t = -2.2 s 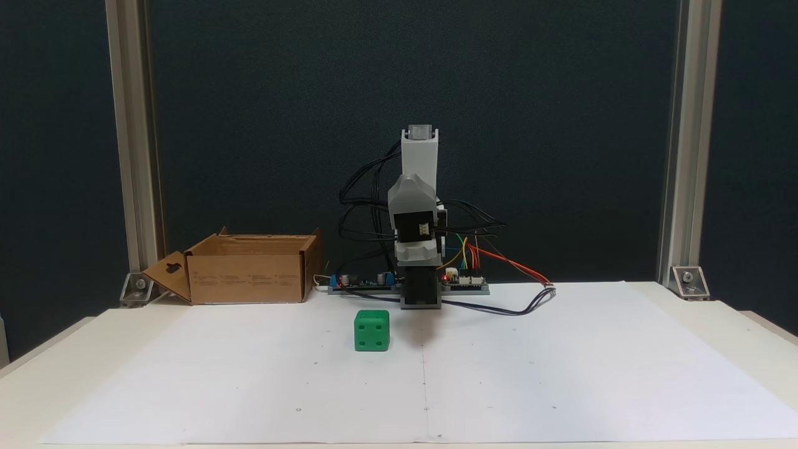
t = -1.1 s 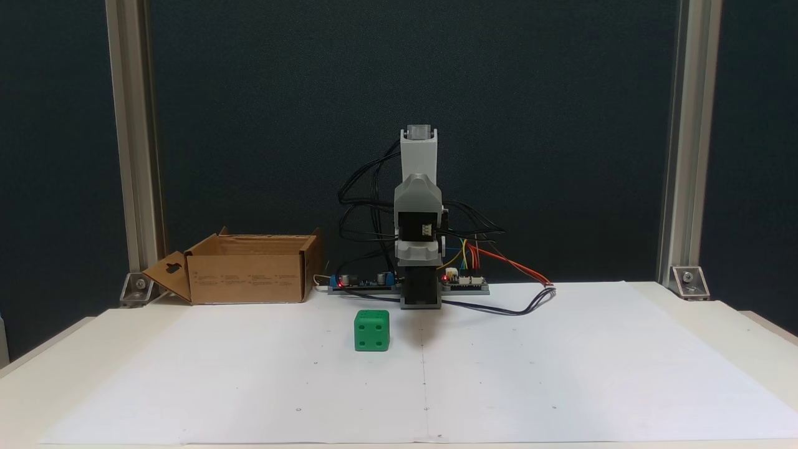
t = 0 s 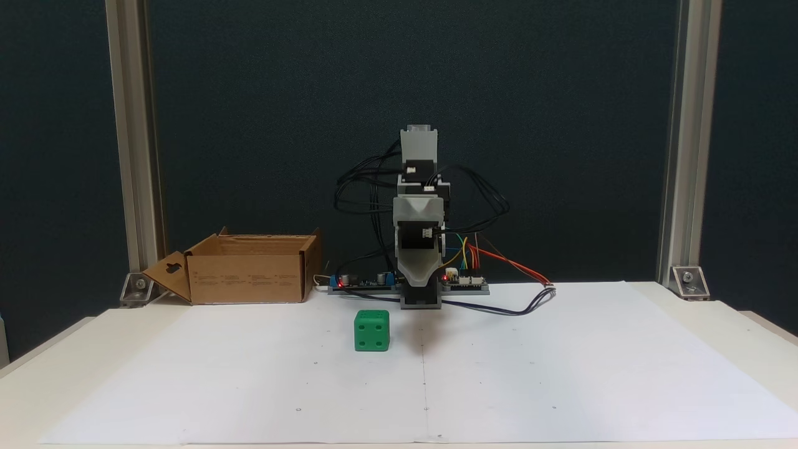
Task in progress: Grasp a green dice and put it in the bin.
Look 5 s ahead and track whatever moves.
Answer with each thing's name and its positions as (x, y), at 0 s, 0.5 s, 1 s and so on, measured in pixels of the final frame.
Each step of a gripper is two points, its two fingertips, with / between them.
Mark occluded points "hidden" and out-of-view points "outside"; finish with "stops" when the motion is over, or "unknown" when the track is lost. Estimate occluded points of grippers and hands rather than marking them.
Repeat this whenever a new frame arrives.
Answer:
grey robot gripper: (419, 210)/(419, 283) (404, 213)/(410, 261) (388, 213)/(400, 232) (377, 240)/(387, 244) (367, 261)/(376, 255) (365, 264)/(375, 257) (363, 267)/(373, 259) (363, 288)/(372, 280) (364, 310)/(372, 300) (364, 323)/(372, 312) (363, 333)/(372, 322)

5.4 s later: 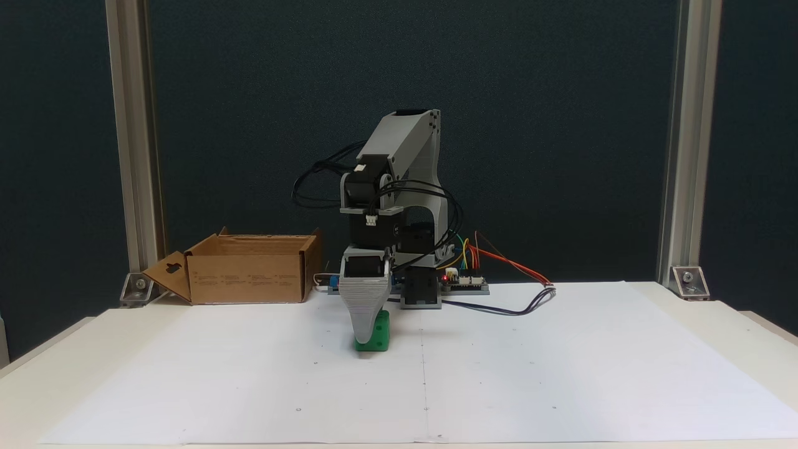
green dice: (372, 331) (372, 331) (372, 331) (372, 331) (373, 330) (372, 301) (365, 239) (331, 215) (254, 228) (261, 251) hidden
grey robot gripper: (363, 342)/(372, 331) (364, 343)/(372, 331) (365, 347)/(373, 334) (364, 350)/(373, 338) (364, 350)/(372, 339) (361, 322)/(372, 312) (349, 258)/(369, 251) (309, 231)/(339, 228) (230, 237)/(271, 239) (242, 256)/(279, 254) (214, 208)/(265, 225)

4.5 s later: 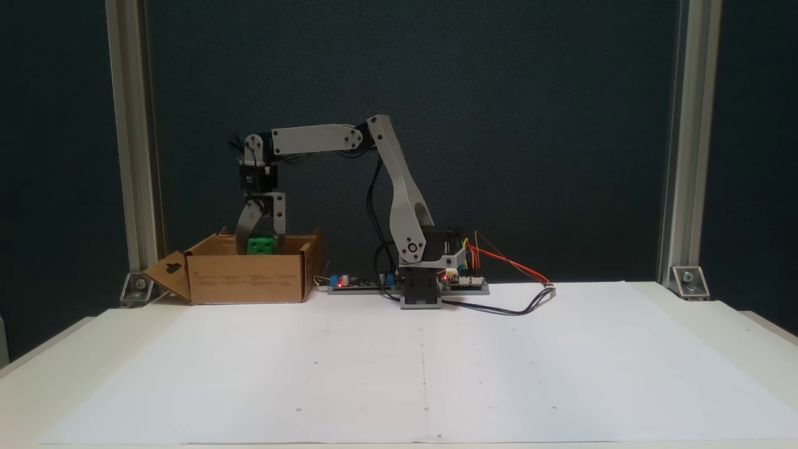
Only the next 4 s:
grey robot gripper: (242, 256)/(279, 254) (214, 208)/(265, 225) (235, 207)/(290, 234) (353, 254)/(373, 280) (395, 240)/(402, 287) (413, 208)/(415, 282) (413, 192)/(415, 271) (414, 195)/(416, 273) (415, 187)/(416, 263)

